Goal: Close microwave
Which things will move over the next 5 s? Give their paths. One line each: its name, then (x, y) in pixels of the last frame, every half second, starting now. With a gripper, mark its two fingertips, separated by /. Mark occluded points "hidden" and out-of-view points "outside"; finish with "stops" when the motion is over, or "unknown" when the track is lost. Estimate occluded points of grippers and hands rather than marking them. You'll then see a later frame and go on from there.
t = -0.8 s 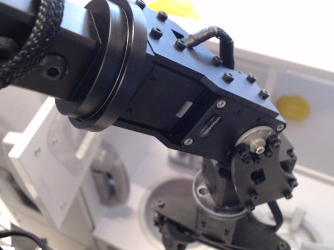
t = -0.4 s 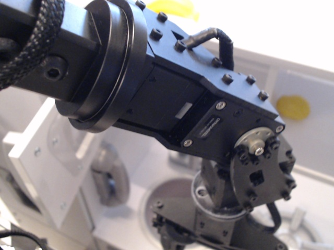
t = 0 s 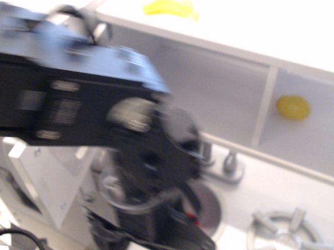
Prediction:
white microwave door: (71, 128) (71, 128) (71, 128) (71, 128) (81, 128) (108, 128) (134, 128) (163, 110) (180, 99) stops
black robot gripper: outside outside (0, 140)/(51, 155) (14, 118)/(67, 129) (39, 109)/(95, 116) (80, 120)/(140, 124) (122, 132)/(184, 132) (142, 181)/(209, 192) (138, 201)/(202, 218) (122, 163)/(178, 171) (142, 130)/(195, 132)

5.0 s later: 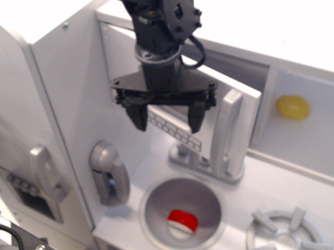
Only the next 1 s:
white microwave door: (180, 99) (184, 94) (186, 90)
black robot gripper: (142, 130)/(195, 132) (158, 112)/(209, 111) (165, 105)/(214, 103)

